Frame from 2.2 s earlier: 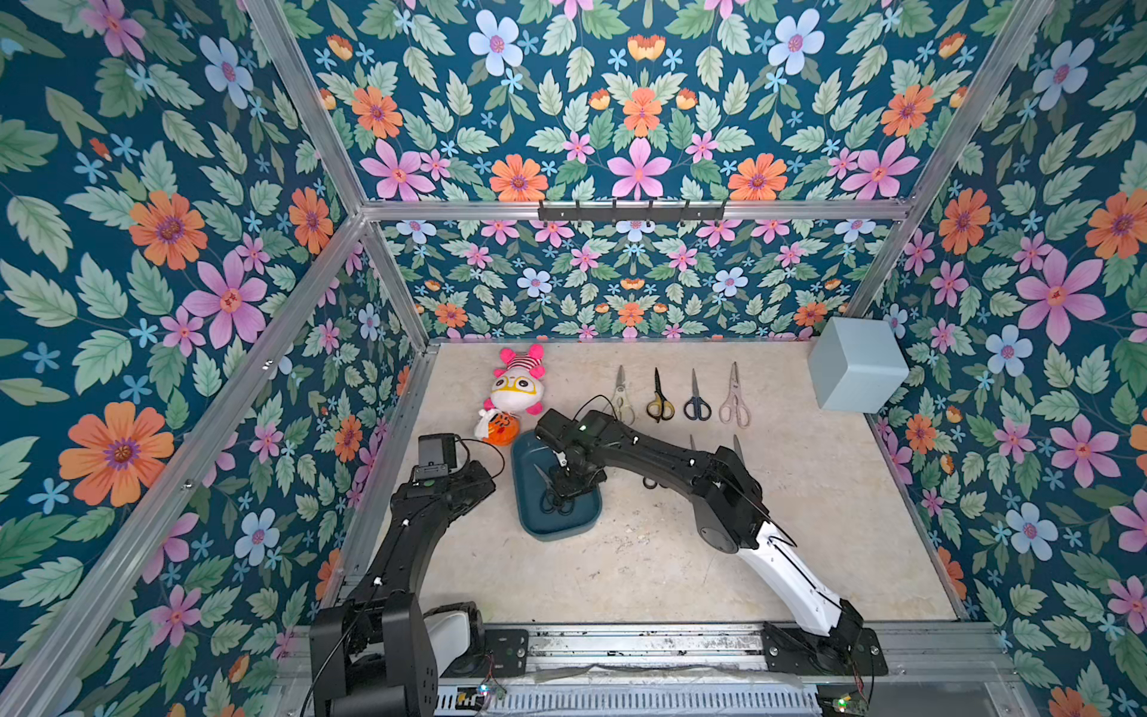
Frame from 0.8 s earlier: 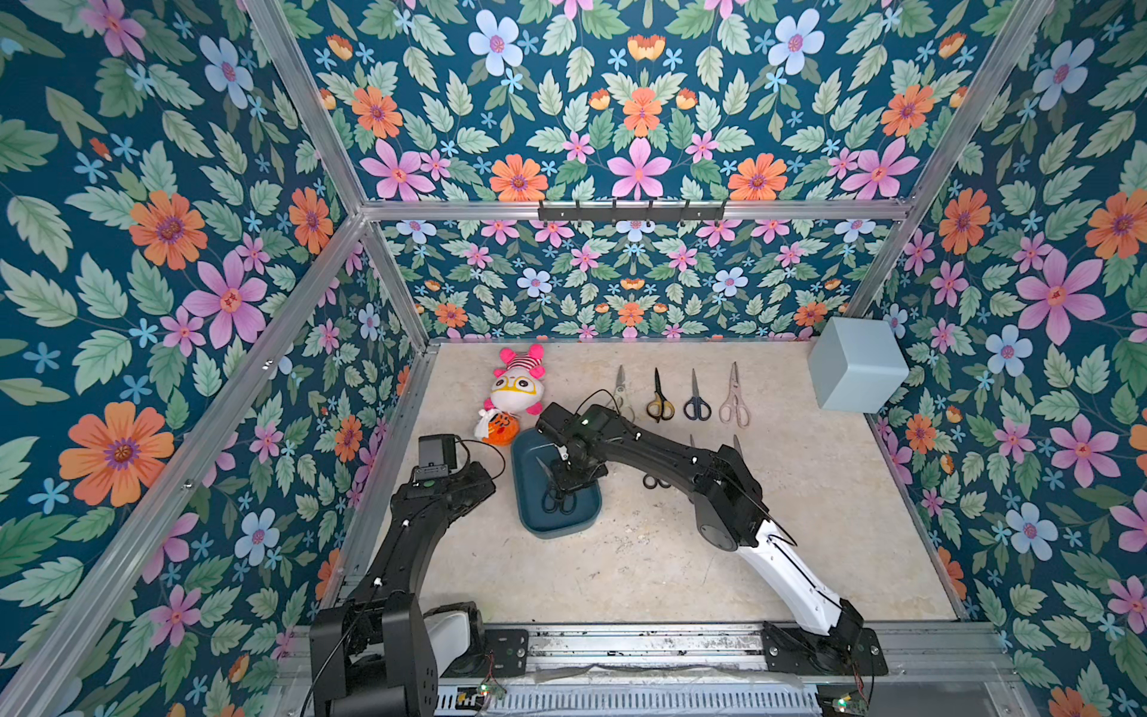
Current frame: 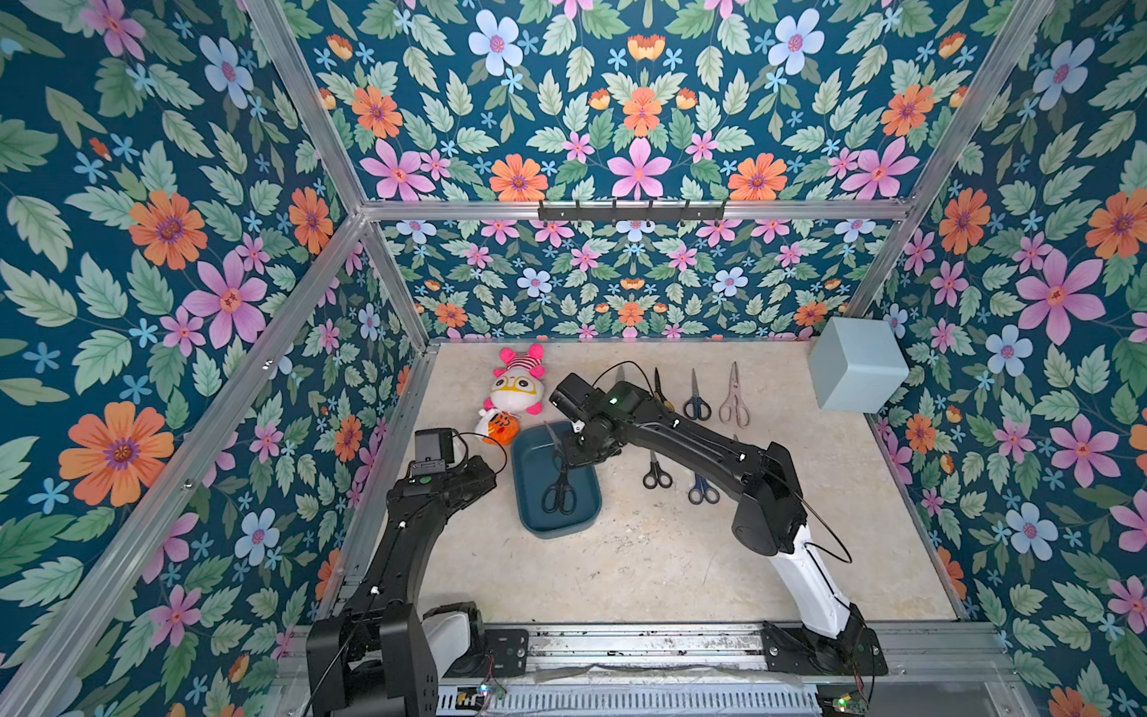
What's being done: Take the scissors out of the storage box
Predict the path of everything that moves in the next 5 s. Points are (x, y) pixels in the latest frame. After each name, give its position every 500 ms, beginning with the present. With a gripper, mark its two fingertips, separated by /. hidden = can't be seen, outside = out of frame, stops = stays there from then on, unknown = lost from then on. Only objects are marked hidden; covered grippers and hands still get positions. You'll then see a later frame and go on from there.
small black-handled scissors: (563, 450) (627, 479) (617, 475) stops
robot's right gripper: (578, 458)/(581, 457) (639, 490)/(641, 490) (628, 485)/(630, 485) (622, 474)/(634, 475) (559, 466)/(573, 464) (553, 493)/(568, 492) (552, 498)/(566, 497) (571, 493)/(583, 491) (575, 496)/(581, 494) (573, 495)/(580, 493) (559, 486)/(567, 484)

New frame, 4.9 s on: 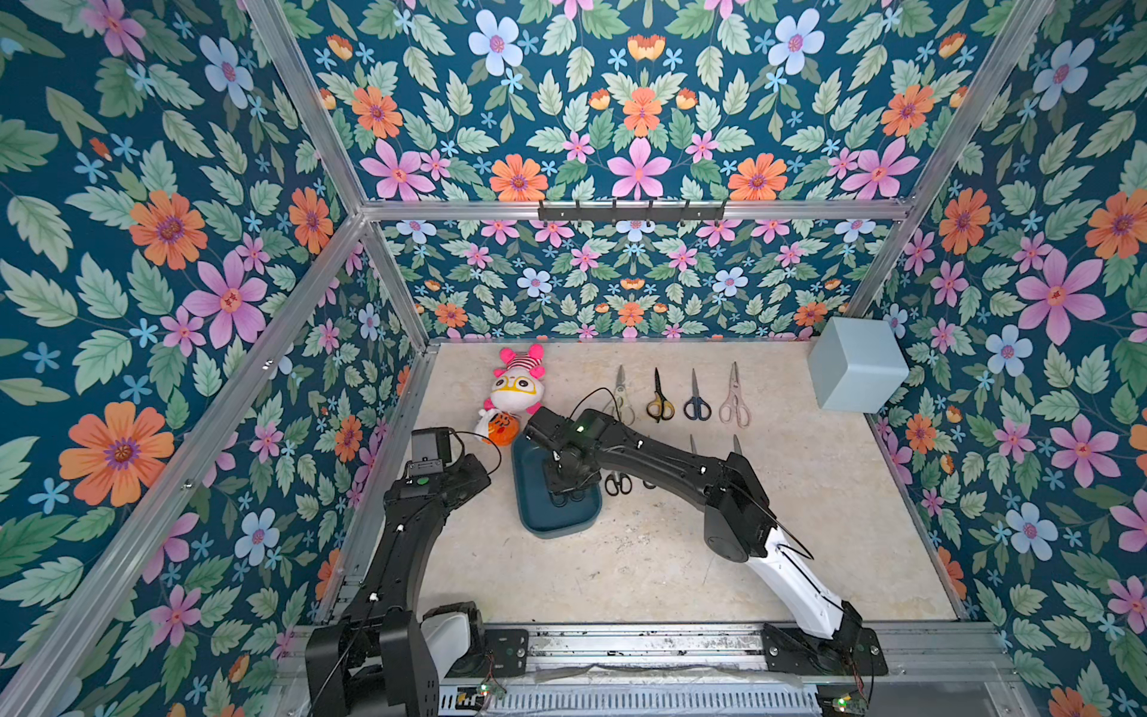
large all-black scissors: (563, 477) (579, 468) (652, 528) (662, 545) stops
robot's left gripper: (470, 484)/(485, 472) (467, 471)/(483, 461) (469, 466)/(485, 455) (463, 460)/(480, 450) (458, 459)/(477, 447) (452, 451)/(473, 439) (437, 450)/(464, 442) (426, 446)/(471, 434) (425, 446)/(471, 435) (423, 449)/(468, 437) (458, 450)/(501, 443)
robot's right gripper: (561, 486)/(569, 484) (578, 479)/(586, 477) (658, 543)/(667, 542) (659, 564)/(667, 564) (654, 560)/(663, 560) (664, 488)/(685, 493) (780, 433)/(799, 440) (796, 445)/(841, 462) (793, 434)/(836, 448) stops

